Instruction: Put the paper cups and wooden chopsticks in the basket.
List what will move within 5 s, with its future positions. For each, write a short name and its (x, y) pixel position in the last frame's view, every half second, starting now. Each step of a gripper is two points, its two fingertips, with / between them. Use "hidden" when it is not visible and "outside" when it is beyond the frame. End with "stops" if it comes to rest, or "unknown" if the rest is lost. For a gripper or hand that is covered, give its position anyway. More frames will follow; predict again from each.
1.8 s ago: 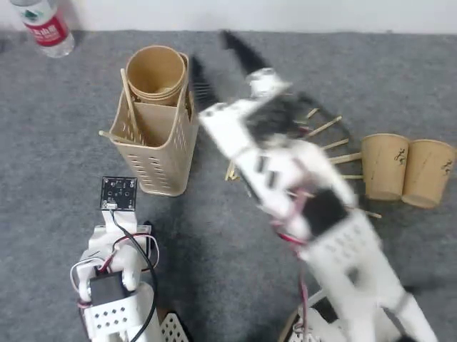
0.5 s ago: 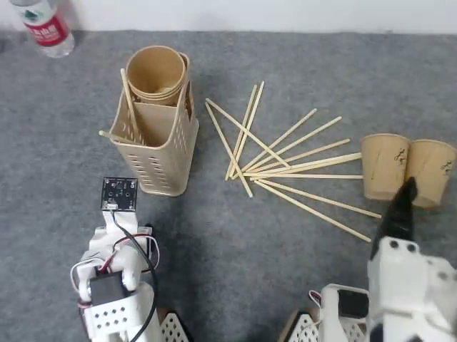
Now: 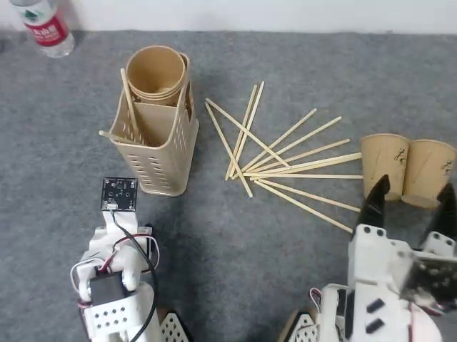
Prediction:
left gripper: (123, 232)/(148, 223) (123, 232)/(148, 223) (123, 232)/(148, 223) (113, 229)/(137, 220) (65, 209)/(91, 195) (55, 194)/(92, 182) (61, 195)/(111, 186) (78, 156)/(128, 145) (179, 132)/(224, 131) (227, 148)/(270, 143) (232, 139)/(266, 130)
right gripper: (386, 175)/(450, 183) (332, 170)/(383, 167) (327, 184)/(370, 183) (323, 195)/(359, 196) stops

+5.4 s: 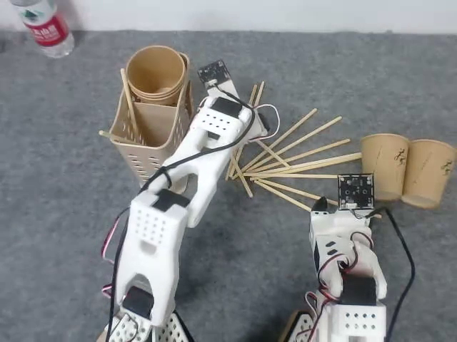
wooden chopstick: (248, 133) (248, 135) (246, 138) (231, 143) (248, 151) (268, 121) (227, 97) (146, 79) (75, 74) (59, 105) (97, 67)
wooden chopstick: (241, 133) (238, 134) (234, 135) (233, 138) hidden hidden hidden hidden (236, 139) stops
wooden chopstick: (247, 130) (247, 130) (246, 130) (246, 130) (260, 135) (262, 137) stops
left gripper: (230, 138)/(256, 127) (228, 136)/(250, 126) (226, 133)/(243, 125) (224, 134)/(233, 129) (241, 134)/(249, 132) (263, 113)/(271, 111) (219, 88)/(227, 86) (130, 62)/(140, 57) (55, 54)/(65, 47) (41, 96)/(51, 87) (81, 54)/(91, 46)

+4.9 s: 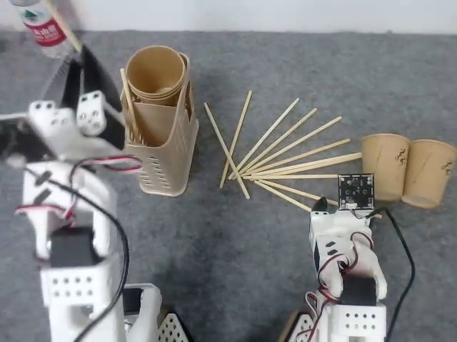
wooden chopstick: (90, 62) (126, 87) (128, 114) (129, 135) stops
wooden chopstick: (227, 151) (227, 151) (227, 151) (227, 151) (227, 151) (227, 151) (227, 151) (228, 150) (233, 144) (240, 137) (222, 116)
wooden chopstick: (236, 139) (236, 139) (236, 139) (236, 139) (236, 139) (236, 139) (236, 139) (239, 138) (251, 136) stops
left gripper: (74, 54)/(84, 45) (109, 55)/(123, 52) (163, 76)/(180, 75) (209, 100)/(229, 100) (216, 131)/(247, 127) (223, 158)/(260, 151) (221, 160)/(252, 153) (218, 156)/(244, 148) (228, 150)/(241, 146) (236, 141)/(245, 139) (217, 110)/(226, 110)

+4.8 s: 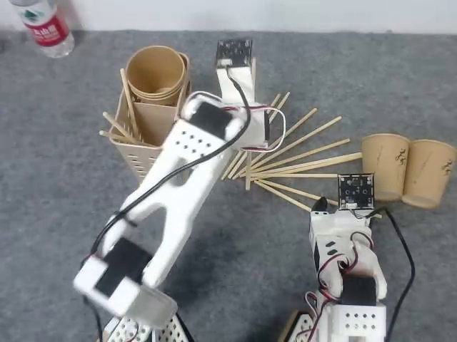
wooden chopstick: (251, 124) (178, 104) (83, 110) (64, 80) (120, 80) (138, 103) (140, 122) (136, 131) (133, 139) stops
left gripper: (246, 128)/(255, 128) (172, 83)/(183, 82) (88, 122)/(99, 118) (72, 95)/(83, 91) (121, 89)/(130, 88) (134, 98)/(151, 97) (129, 103)/(153, 100) (114, 100)/(144, 96) (121, 102)/(154, 98) (212, 121)/(244, 126) (245, 134)/(274, 143)

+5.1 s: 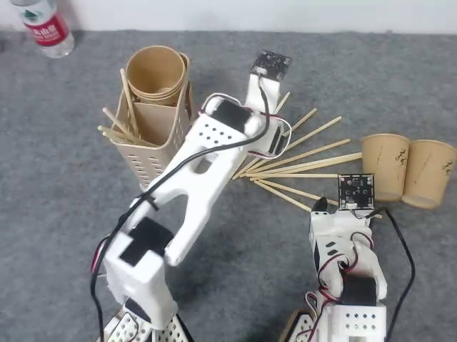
wooden chopstick: (259, 135) (259, 135) (259, 135) (259, 135) (257, 135) (258, 135) (292, 140) (284, 117) (219, 102) (155, 86) (107, 77)
wooden chopstick: (275, 143) (275, 143) (275, 143) (275, 143) (270, 142) (255, 139) (280, 150) (254, 163) (250, 164) (246, 166) (243, 167)
left gripper: (249, 136)/(278, 146) (239, 135)/(267, 143) (231, 139)/(258, 146) (227, 148)/(251, 157) (226, 151)/(246, 164) (234, 156)/(244, 167) (261, 158)/(269, 167) (255, 135)/(263, 142) (201, 115)/(209, 118) (146, 95)/(156, 95) (110, 84)/(121, 82)

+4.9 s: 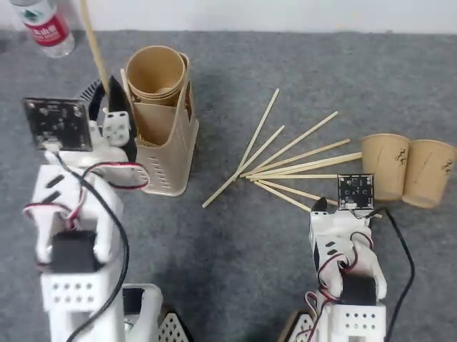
wooden chopstick: (129, 134) (133, 136) (136, 137) (139, 139) stops
wooden chopstick: (104, 74) (117, 90) (129, 106) (141, 123) stops
wooden chopstick: (243, 167) (243, 167) (243, 167) (243, 167) (242, 164) (239, 161) (264, 150) (277, 124) (257, 107) (131, 77) (123, 98)
wooden chopstick: (293, 143) (293, 143) (293, 143) (293, 143) (295, 141) (279, 124) (296, 112) (310, 86) (293, 70) (126, 32) (101, 64)
wooden chopstick: (296, 158) (296, 158) (296, 158) (296, 158) (297, 155) (284, 133) (281, 129) stops
brown paper cup: (384, 166) (384, 166) (384, 166) (384, 166) (394, 166) (404, 167) stops
brown paper cup: (428, 173) (428, 173) (428, 173) (428, 173) (433, 175) (442, 179) stops
left gripper: (102, 78)/(113, 76) (139, 105)/(155, 108) (176, 131)/(197, 141) (214, 157)/(239, 174) (228, 152)/(250, 172) (234, 155)/(246, 167) (256, 152)/(264, 161) (268, 128)/(275, 136) (247, 111)/(256, 118) (119, 33)/(136, 29) (103, 73)/(117, 69)

